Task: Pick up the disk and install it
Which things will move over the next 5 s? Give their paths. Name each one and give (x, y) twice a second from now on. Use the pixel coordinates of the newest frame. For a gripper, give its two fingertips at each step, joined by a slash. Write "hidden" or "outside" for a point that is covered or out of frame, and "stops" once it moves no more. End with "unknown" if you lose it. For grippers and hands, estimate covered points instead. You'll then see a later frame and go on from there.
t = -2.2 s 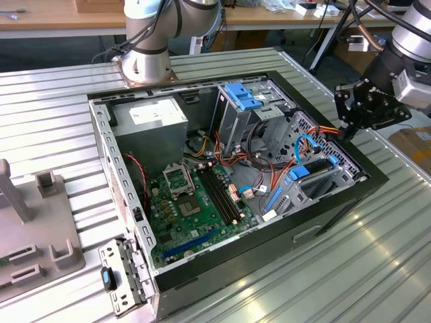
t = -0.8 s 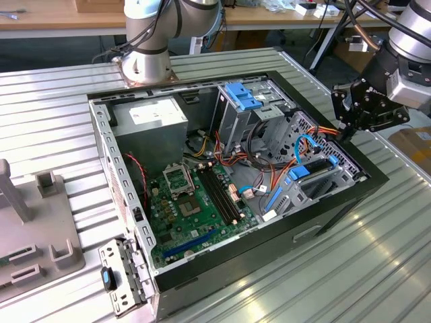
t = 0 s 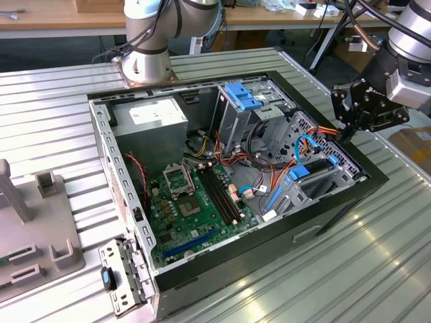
multicoloured power cable with black plug: (308, 140) (306, 140) (304, 141) (303, 141) (301, 142) (300, 143) stops
blue SATA data cable: (302, 145) (301, 146) (300, 146) (300, 147) (298, 148) (297, 149) stops
gripper: (342, 135)/(345, 136) (337, 137)/(340, 138) (337, 137)/(340, 139) (335, 138)/(339, 139) (330, 140)/(333, 141) (324, 142)/(328, 143) stops

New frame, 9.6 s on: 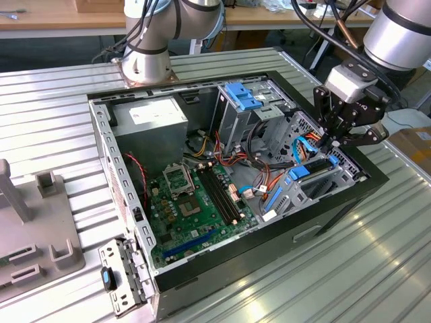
gripper: (324, 145)/(327, 147) (324, 145)/(327, 147) (323, 145)/(326, 148) (323, 146)/(326, 148) (323, 146)/(326, 148) (322, 149)/(325, 152) (323, 151)/(326, 154) (323, 153)/(326, 155) (322, 154)/(325, 156) stops

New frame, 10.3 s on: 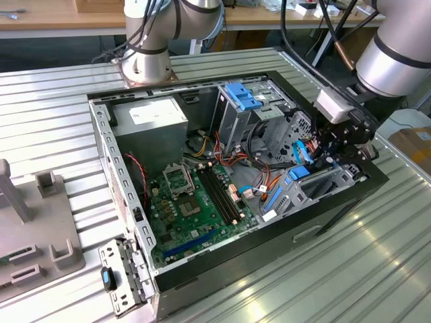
gripper: (318, 157)/(323, 163) (325, 147)/(331, 153) (325, 146)/(330, 152) (325, 145)/(330, 151) (324, 145)/(329, 151) (324, 145)/(329, 151) (322, 148)/(327, 154) (320, 151)/(325, 157) (319, 152)/(324, 158) (316, 149)/(321, 155) (315, 148)/(320, 153)

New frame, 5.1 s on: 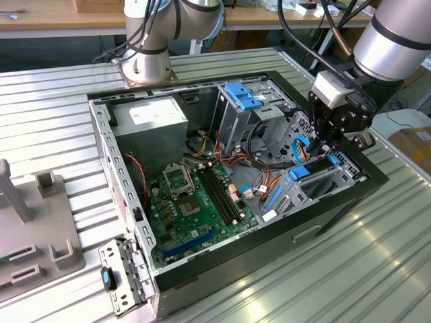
gripper: (316, 149)/(319, 152) (317, 149)/(319, 152) (319, 152)/(321, 155) (320, 156)/(322, 159) (319, 157)/(321, 160) (319, 157)/(321, 160) (318, 159)/(320, 161) (317, 160)/(320, 162) (317, 160)/(319, 163) (317, 160)/(319, 163) (314, 158)/(321, 166)

